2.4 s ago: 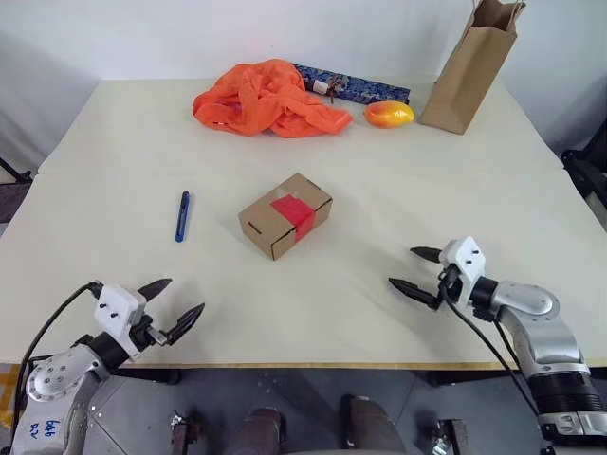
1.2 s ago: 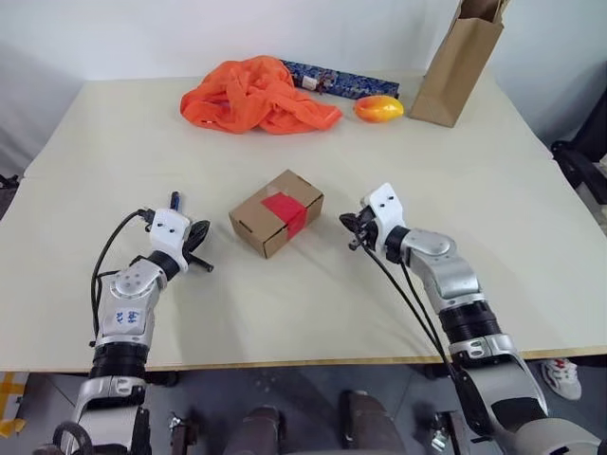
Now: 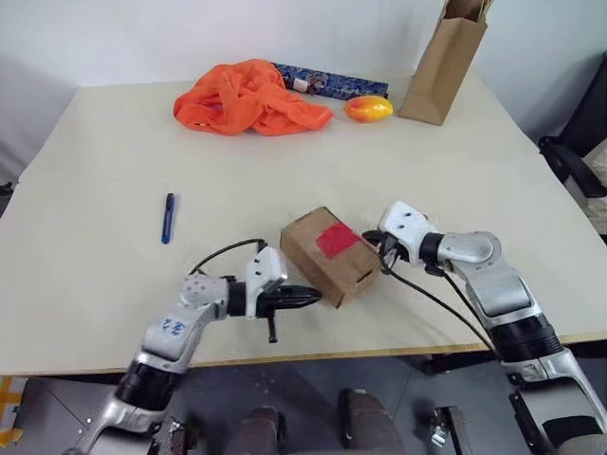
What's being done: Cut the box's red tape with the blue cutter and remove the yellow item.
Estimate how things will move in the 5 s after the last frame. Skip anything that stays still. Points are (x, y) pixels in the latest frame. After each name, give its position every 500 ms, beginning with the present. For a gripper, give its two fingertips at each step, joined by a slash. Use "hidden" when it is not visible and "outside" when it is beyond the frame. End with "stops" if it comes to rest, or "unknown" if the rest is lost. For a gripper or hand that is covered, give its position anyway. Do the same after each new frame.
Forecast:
cardboard box with red tape: (331, 257) (334, 262) (337, 267) (340, 272) (339, 272) (340, 272) (337, 272) (334, 272) (332, 272) (335, 272) (339, 272)
blue cutter: (168, 218) (174, 216) (179, 214) (183, 212) (180, 212) (183, 212) (178, 213) (176, 215) (160, 220) (156, 224) (161, 225)
brown paper bag: (445, 60) (456, 61) (462, 63) (469, 64) (463, 64) (467, 64) (461, 63) (455, 63) (451, 62) (457, 63) (465, 65)
left gripper: (321, 293)/(322, 297) (288, 275)/(290, 279) (280, 249)/(282, 254) (272, 224)/(275, 229) (185, 227)/(222, 249) (139, 233)/(186, 240) (147, 224)/(191, 224) (165, 226)/(183, 225) (154, 234)/(162, 234) (149, 239)/(156, 240) (155, 239)/(163, 240)
right gripper: (365, 233)/(362, 236) (394, 241)/(391, 245) (407, 262)/(403, 266) (419, 282)/(415, 288) (441, 204)/(414, 233) (411, 190)/(391, 222) (402, 194)/(382, 226) (404, 197)/(384, 230) (402, 190)/(382, 225) (398, 185)/(377, 221) (393, 187)/(372, 224)

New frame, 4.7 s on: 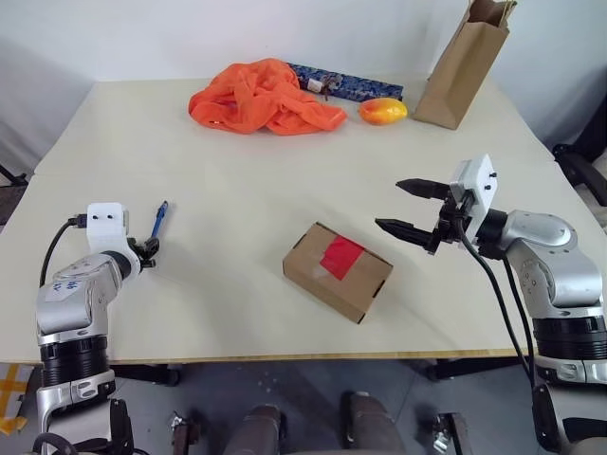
cardboard box with red tape: (338, 272) (340, 272) (343, 273) (339, 273) (334, 272) (334, 272) (327, 273) (325, 273) (332, 266) stops
blue cutter: (157, 225) (163, 225) (168, 225) (184, 244) (207, 267) (226, 305) (226, 332) (226, 327) stops
brown paper bag: (463, 64) (467, 65) (472, 67) (466, 66) (457, 64) (455, 63) (449, 61) (456, 63) (502, 85) (509, 96) (508, 97)
left gripper: (151, 240)/(157, 241) (157, 238)/(166, 240) (159, 238)/(168, 240) (174, 256)/(179, 259) (192, 279)/(195, 283) (202, 306)/(205, 316) (208, 330)/(209, 340) stops
right gripper: (396, 184)/(375, 221) (392, 189)/(371, 226) (391, 185)/(371, 223) (379, 181)/(361, 222) (364, 176)/(348, 221) (263, 261)/(266, 280) (242, 324)/(245, 329) (244, 320)/(247, 325) (254, 301)/(257, 305) (260, 316)/(263, 320) (247, 318)/(250, 322)

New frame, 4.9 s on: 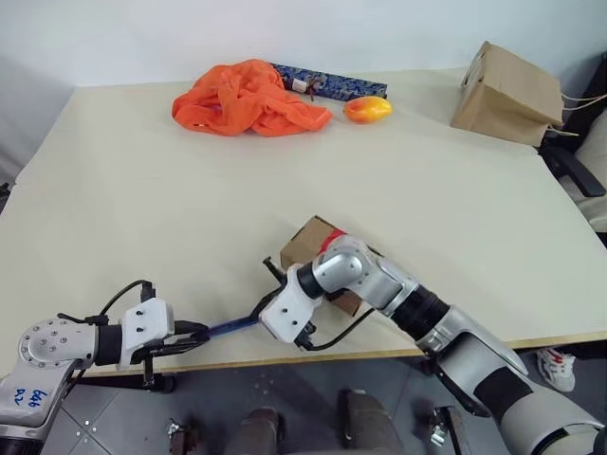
blue cutter: (230, 326) (230, 326) (224, 296) (240, 258) (256, 220) (255, 211) (265, 192) (300, 169) (354, 177) (360, 212) (365, 216)
left gripper: (209, 327)/(211, 338) (210, 327)/(211, 338) (202, 301)/(206, 310) (219, 264)/(224, 273) (236, 227)/(242, 237) (236, 220)/(243, 229) (196, 212)/(222, 245) (188, 213)/(218, 252) (308, 227)/(311, 235) (317, 248)/(319, 253) (319, 248)/(321, 253)
right gripper: (249, 317)/(253, 321) (235, 321)/(238, 326) (249, 261)/(252, 275) (256, 232)/(249, 250) (263, 204)/(245, 226) (258, 206)/(252, 216) (271, 188)/(270, 195) (308, 166)/(305, 172) (358, 177)/(357, 183) (362, 212)/(360, 218) (371, 217)/(369, 223)

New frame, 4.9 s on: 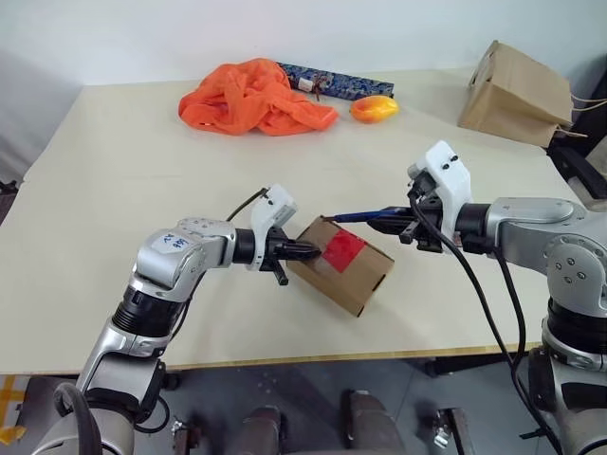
cardboard box with red tape: (340, 265) (347, 267) (348, 267) (348, 267) (348, 267) (348, 267) (349, 269) (354, 275) stops
blue cutter: (363, 216) (374, 216) (380, 209) (386, 226) (380, 215) (381, 221) (386, 228) (396, 239) (400, 248) (409, 263) (409, 253)
brown paper bag: (516, 96) (526, 100) (528, 100) (527, 100) (528, 100) (527, 100) (529, 101) (534, 107) (525, 115) (523, 119) (525, 120)
left gripper: (319, 248)/(321, 253) (320, 249)/(322, 254) (321, 249)/(322, 254) (321, 249)/(322, 254) (324, 249)/(325, 253) (324, 248)/(326, 253) (327, 249)/(329, 254) (333, 253)/(335, 257) stops
right gripper: (369, 217)/(367, 223) (379, 217)/(377, 223) (384, 210)/(381, 215) (388, 227)/(385, 233) (384, 216)/(381, 222) (385, 222)/(382, 227) (388, 228)/(385, 234) (401, 241)/(398, 247) (403, 253)/(400, 259) (417, 272)/(414, 279) (418, 261)/(414, 268)

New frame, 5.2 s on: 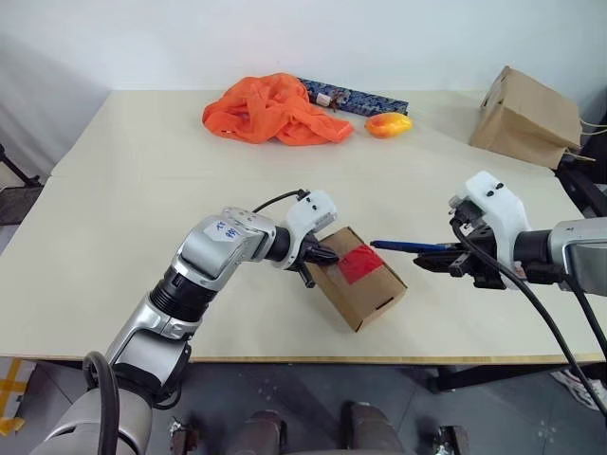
cardboard box with red tape: (355, 279) (356, 279) (356, 279) (357, 279) (359, 280) (360, 280) (361, 280) (356, 276) (335, 263) (334, 265) (318, 268)
blue cutter: (408, 246) (405, 251) (401, 250) (398, 251) (415, 266) (417, 269) (403, 240) (449, 240) (446, 260) stops
brown paper bag: (526, 119) (528, 119) (528, 119) (529, 119) (532, 120) (535, 121) (538, 121) (535, 117) (525, 100) (532, 95) (530, 95)
left gripper: (337, 256)/(339, 261) (338, 256)/(340, 261) (338, 256)/(340, 261) (338, 256)/(340, 261) (340, 256)/(342, 261) (341, 256)/(343, 261) (343, 256)/(345, 261) (336, 253)/(338, 258) (301, 244)/(303, 248) (288, 263)/(290, 267) (280, 265)/(282, 269)
right gripper: (417, 254)/(413, 261) (411, 258)/(407, 264) (408, 257)/(404, 264) (406, 260)/(403, 265) (427, 277)/(423, 284) (430, 285)/(425, 292) (410, 254)/(405, 260) (456, 249)/(446, 257) (469, 228)/(432, 252) (393, 220)/(370, 239) (346, 245)/(341, 250)

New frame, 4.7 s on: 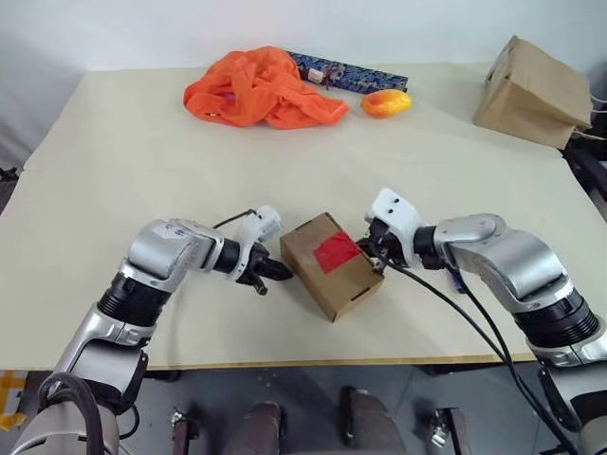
cardboard box with red tape: (332, 266) (309, 269) (302, 270) (304, 270) (306, 272) (311, 272) (312, 272) (305, 273) (309, 267) (326, 243) (326, 235)
blue cutter: (451, 262) (448, 261) (447, 261) (445, 258) (445, 258) (445, 259) (444, 259) (437, 259) stops
brown paper bag: (533, 95) (528, 95) (525, 95) (524, 96) (525, 99) (526, 101) (524, 102) (511, 104) (506, 102) (507, 98) (509, 98)
left gripper: (290, 272)/(292, 276) (273, 261)/(275, 264) (274, 239)/(275, 243) (289, 241)/(289, 245) (297, 254)/(298, 258) (299, 257)/(300, 261) (301, 257)/(302, 262) (303, 255)/(304, 260) (306, 249)/(307, 254) (308, 236)/(309, 241) (309, 216)/(310, 220)
right gripper: (357, 242)/(352, 246) (338, 248)/(334, 253) (342, 231)/(331, 251) (345, 229)/(325, 260) (352, 235)/(329, 268) (363, 252)/(341, 281) (362, 267)/(339, 288) (340, 274)/(327, 284) (330, 257)/(326, 261) (339, 213)/(336, 217) (340, 194)/(338, 199)

